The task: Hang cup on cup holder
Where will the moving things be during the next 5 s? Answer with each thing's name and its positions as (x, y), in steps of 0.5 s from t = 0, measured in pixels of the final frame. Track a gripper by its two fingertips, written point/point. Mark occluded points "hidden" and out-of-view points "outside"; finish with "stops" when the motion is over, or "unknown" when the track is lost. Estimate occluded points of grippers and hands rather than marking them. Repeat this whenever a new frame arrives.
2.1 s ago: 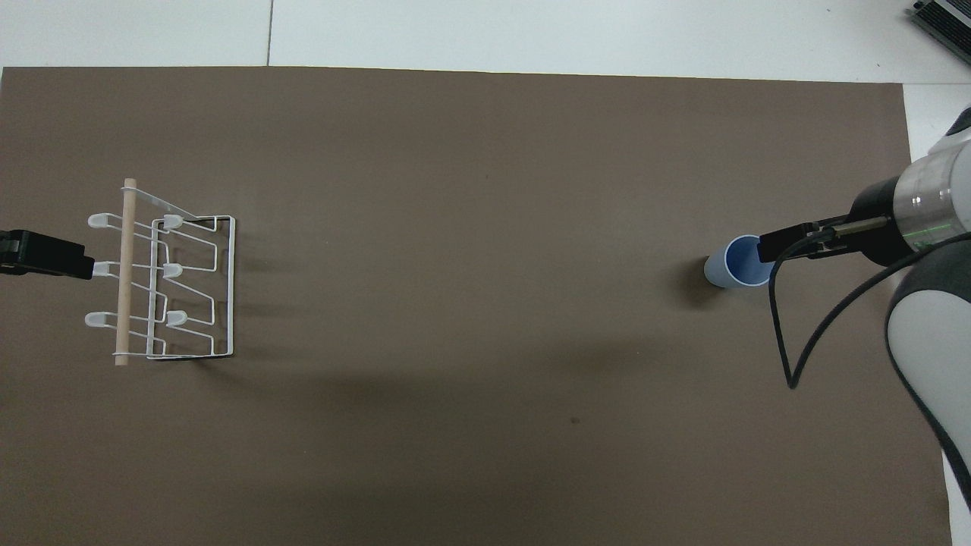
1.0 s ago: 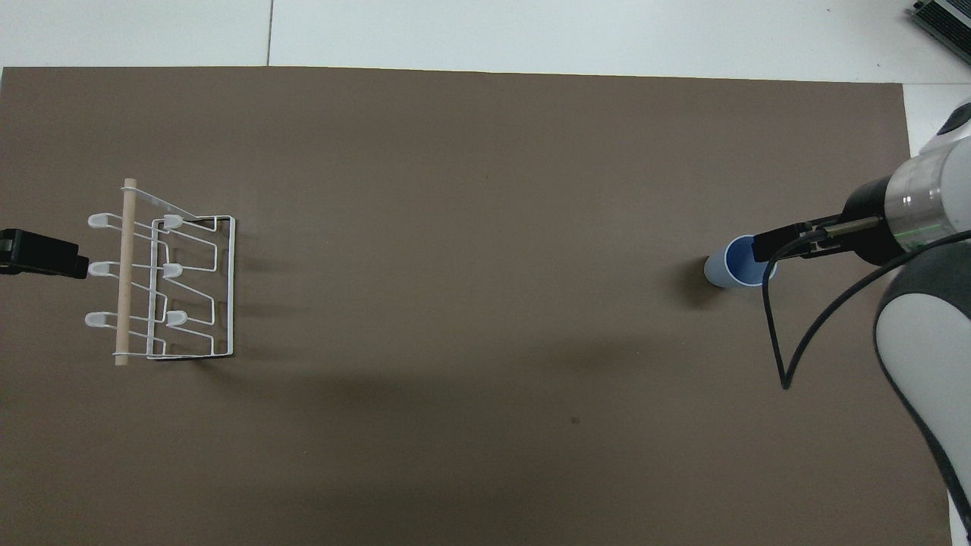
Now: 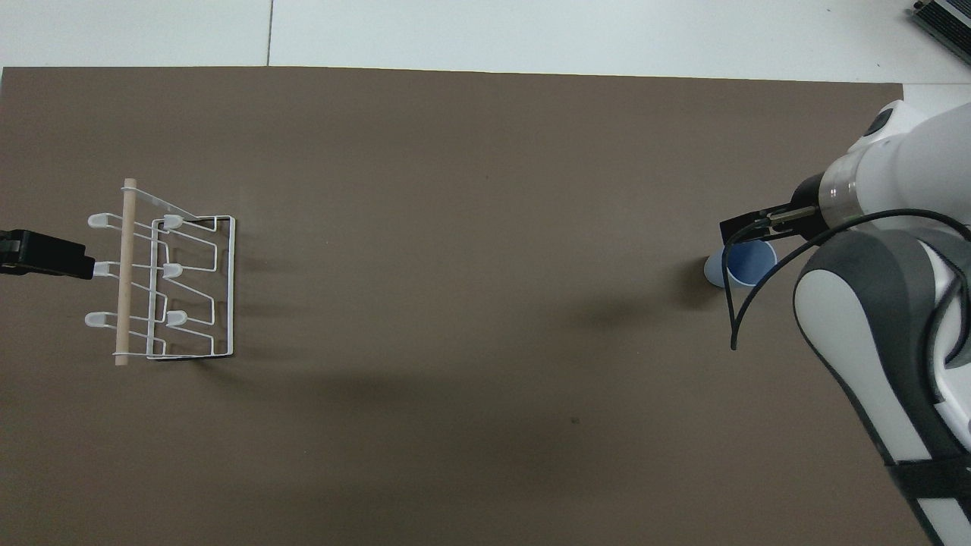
blue plastic cup: (740, 262) (740, 262) (740, 262) (740, 262) (740, 262) (740, 262) (742, 264) (742, 264) (744, 262) (755, 249) (766, 236)
robot's left gripper: (81, 266)/outside (82, 266)/outside (82, 267)/outside (88, 267)/outside (96, 268)/(7, 262) (96, 268)/(7, 262) (98, 268)/(9, 263) (100, 268)/(11, 262) (100, 268)/(11, 262) (101, 268)/(14, 259) (110, 258)/(30, 231)
robot's right gripper: (796, 225)/(729, 237) (767, 235)/(708, 245) (755, 250)/(701, 258) (751, 258)/(702, 264) (744, 264)/(698, 270) (730, 267)/(706, 270) (724, 267)/(720, 267) (724, 267)/(721, 267) (725, 266)/(722, 267) (739, 252)/(736, 253) (752, 239)/(749, 239)

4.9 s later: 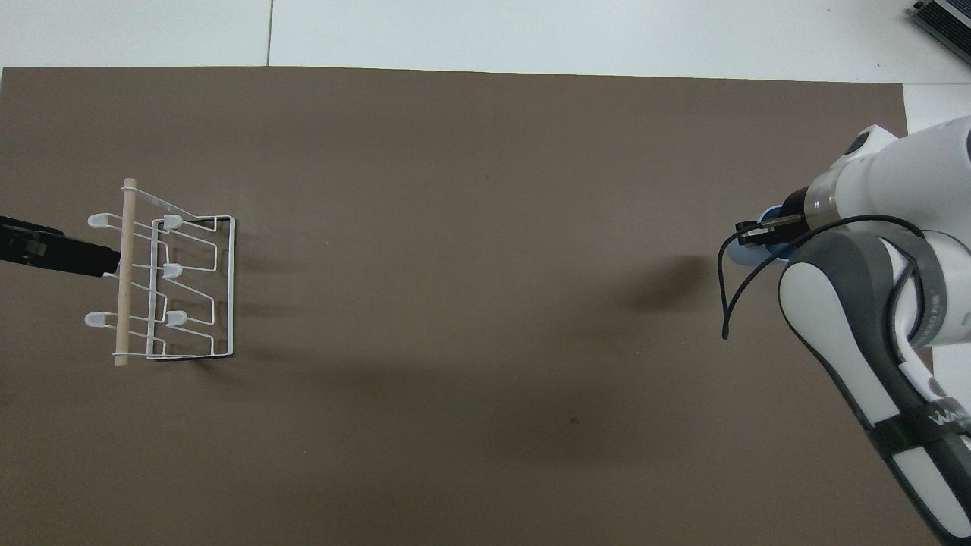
blue plastic cup: (765, 237) (770, 236) (772, 249) (767, 260) (709, 272) (614, 290) (524, 308) (455, 325) (434, 326) stops
robot's left gripper: (108, 259)/(26, 238) (134, 255)/(66, 218) (178, 256)/(118, 209) (219, 267)/(164, 213) (223, 271)/(169, 217) (230, 277)/(182, 215) (261, 284)/(224, 217) (332, 315)/(302, 241) (352, 340)/(340, 254) (339, 372)/(332, 275) (382, 367)/(372, 274)
robot's right gripper: (751, 240)/(748, 241) (755, 242)/(752, 243) (755, 256)/(751, 257) (746, 269)/(742, 270) (684, 285)/(680, 287) (583, 292)/(578, 292) (507, 290)/(503, 288) (439, 301)/(435, 297) (427, 292)/(423, 287) stops

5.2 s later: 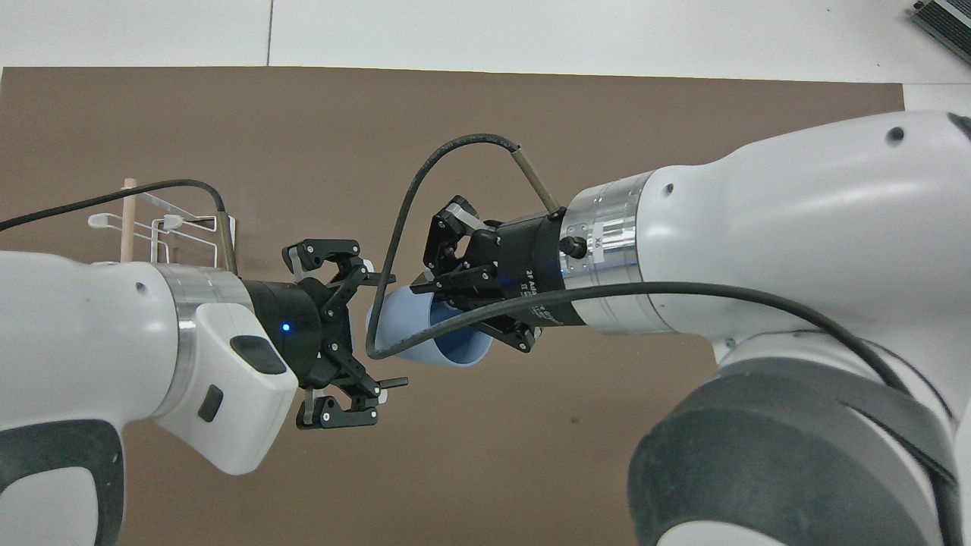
blue plastic cup: (432, 325) (433, 326) (435, 327) (437, 328) (440, 330) (440, 328) (403, 307) (294, 270) (205, 256) (176, 246) hidden
robot's left gripper: (396, 375)/(385, 282) (421, 378)/(407, 285) (429, 377)/(412, 284) (432, 367)/(416, 286) (435, 363)/(419, 287) (447, 372)/(432, 297) (399, 341)/(382, 269) (280, 298)/(256, 232) (182, 293)/(161, 228) (140, 273)/(128, 210) (133, 259)/(130, 198)
robot's right gripper: (427, 292)/(424, 287) (427, 293)/(424, 289) (427, 294)/(424, 289) (428, 296)/(424, 291) (429, 296)/(426, 291) (443, 309)/(414, 268) (452, 317)/(410, 257) (453, 315)/(411, 257) (484, 291)/(433, 247) (543, 263)/(485, 242) (616, 235)/(555, 232)

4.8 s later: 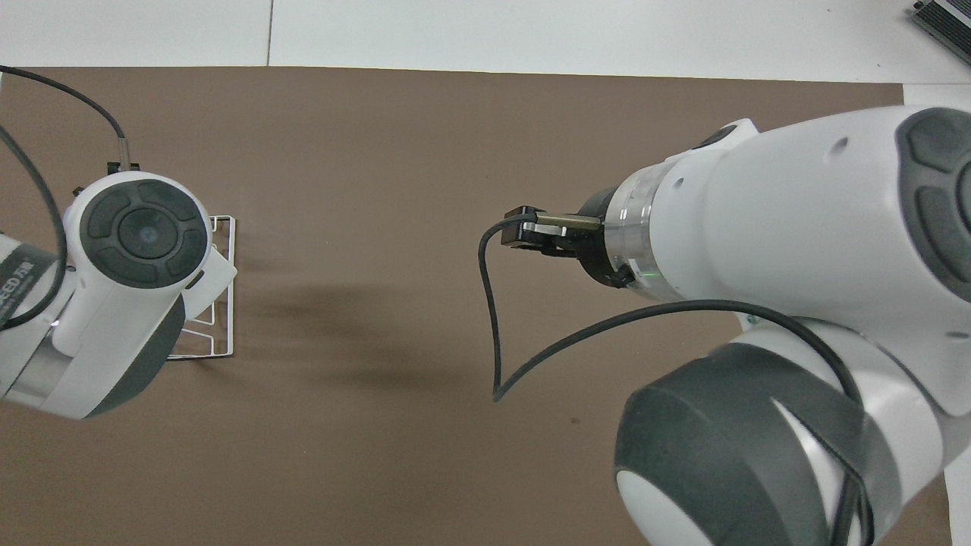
blue plastic cup: hidden (109, 226) (93, 217) (77, 209) (71, 200) (76, 195) (82, 196) hidden hidden (199, 229) (199, 229)
robot's left gripper: (124, 262)/(118, 201) (125, 258)/(123, 196) (115, 255)/(113, 194) (88, 244)/(89, 182) (81, 234)/(86, 176) (87, 228)/(93, 170) (93, 234)/(101, 169) (92, 236)/(98, 165) (87, 262)/(74, 187) (105, 298)/(56, 232) (115, 286)/(33, 242)
robot's right gripper: (578, 251)/(518, 239) (645, 224)/(584, 229) (704, 200)/(646, 222) (757, 208)/(703, 234) (789, 228)/(734, 252) (808, 244)/(751, 264) (834, 241)/(769, 260) (840, 230)/(772, 248) (842, 231)/(769, 246) (829, 237)/(754, 247) (830, 241)/(755, 251)

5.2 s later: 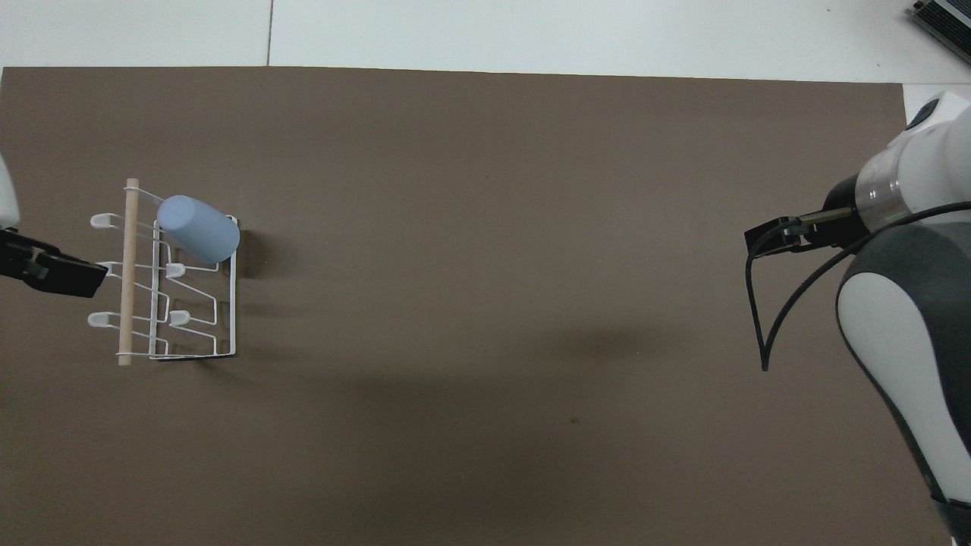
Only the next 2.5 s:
robot's left gripper: (92, 273)/(6, 238) (81, 260)/outside (51, 264)/outside (43, 254)/outside (34, 243)/outside (42, 249)/outside

